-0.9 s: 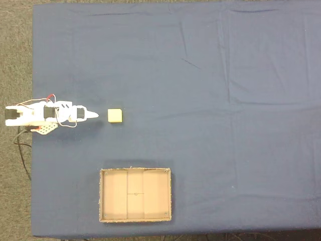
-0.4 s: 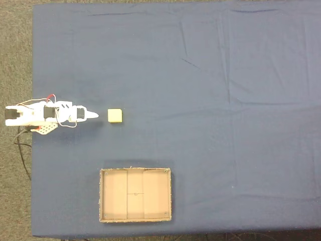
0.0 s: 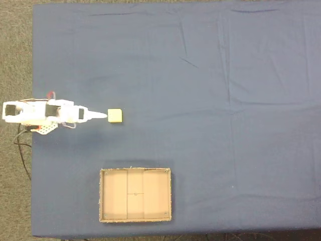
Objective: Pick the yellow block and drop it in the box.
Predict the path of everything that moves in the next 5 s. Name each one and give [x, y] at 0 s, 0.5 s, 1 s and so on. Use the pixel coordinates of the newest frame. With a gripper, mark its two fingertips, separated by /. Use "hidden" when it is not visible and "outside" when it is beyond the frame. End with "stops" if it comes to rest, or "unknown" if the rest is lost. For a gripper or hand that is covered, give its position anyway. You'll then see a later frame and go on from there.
yellow block: [115, 115] [115, 115] [114, 115] [120, 150] [126, 184] [126, 191] [138, 197] [141, 198] stops
gripper: [94, 117]/[80, 119] [109, 118]/[91, 121] [111, 115]/[101, 117] [119, 124]/[111, 125] [126, 188]/[120, 184] [127, 188]/[119, 185] [122, 172]/[107, 169] [91, 116]/[91, 116] [99, 117]/[99, 117] [99, 114]/[99, 114] [99, 114]/[99, 114]

